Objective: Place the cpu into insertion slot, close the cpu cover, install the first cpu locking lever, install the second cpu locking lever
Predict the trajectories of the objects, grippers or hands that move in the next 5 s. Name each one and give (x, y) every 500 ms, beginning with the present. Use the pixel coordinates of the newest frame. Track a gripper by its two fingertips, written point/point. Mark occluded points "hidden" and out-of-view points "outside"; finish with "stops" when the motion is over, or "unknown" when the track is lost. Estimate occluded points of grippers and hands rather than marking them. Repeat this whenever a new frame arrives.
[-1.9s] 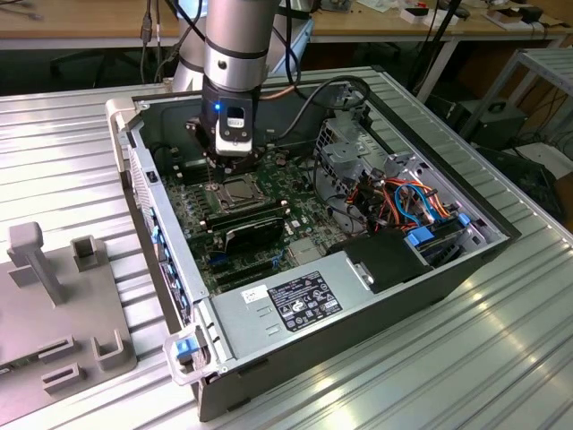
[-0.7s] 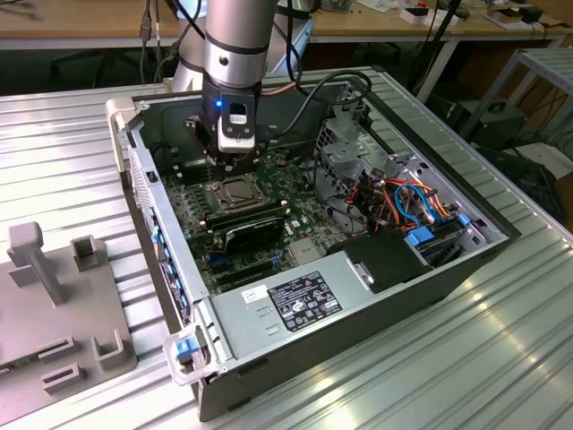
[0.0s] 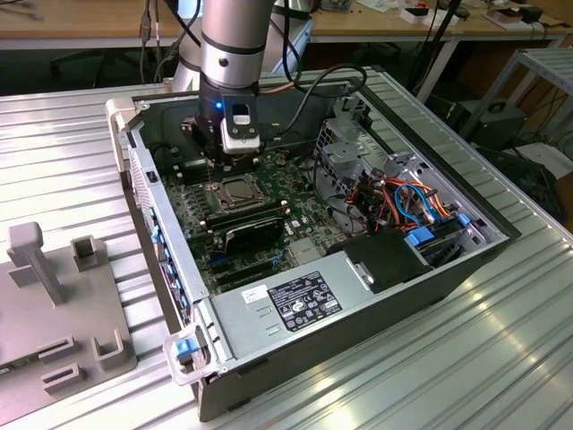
gripper: (222, 176)/(222, 176) (214, 178)/(213, 178) (208, 180)/(208, 179) (207, 177)/(207, 177) (207, 175)/(207, 175) (207, 175)/(207, 174) (207, 173)/(206, 173) (206, 171)/(206, 171) stops

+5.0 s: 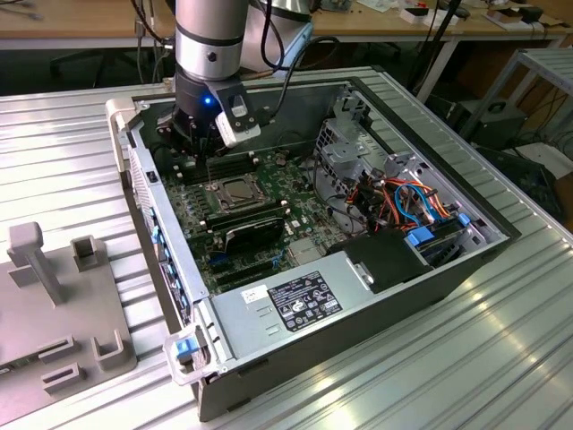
metal cpu locking lever: (209, 173) (209, 173) (210, 172) (210, 172) (224, 172) stops
gripper: (202, 170)/(201, 170) (200, 169)/(200, 169) (199, 166)/(199, 166) (206, 163)/(205, 163) (216, 161)/(216, 161) (216, 161)/(216, 161) (221, 161)/(220, 161) stops

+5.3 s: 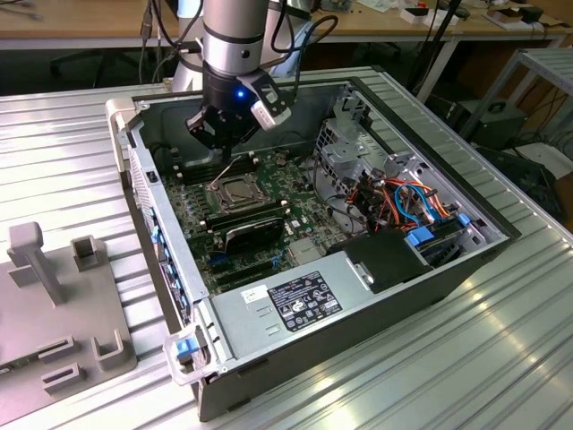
gripper: (225, 159)/(224, 160) (227, 160)/(227, 160) (228, 160)/(228, 160) (228, 161)/(228, 161) (228, 161)/(228, 161) (229, 161)/(229, 161) (231, 160)/(230, 161) (232, 162)/(231, 162) (234, 164)/(233, 164) (235, 167)/(235, 167) (236, 168)/(236, 168)

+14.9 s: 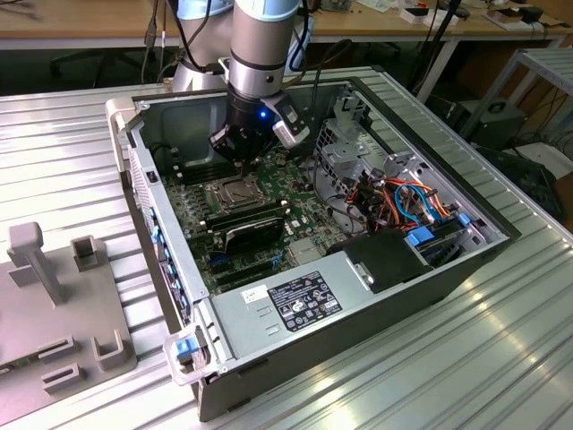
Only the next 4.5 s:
gripper: (243, 171)/(243, 171) (243, 171)/(243, 171) (243, 171)/(243, 171) (246, 171)/(246, 171) (247, 170)/(246, 170) (247, 168)/(247, 169) (248, 168)/(248, 168) (250, 170)/(249, 170) (252, 172)/(252, 173) (257, 174)/(256, 174)

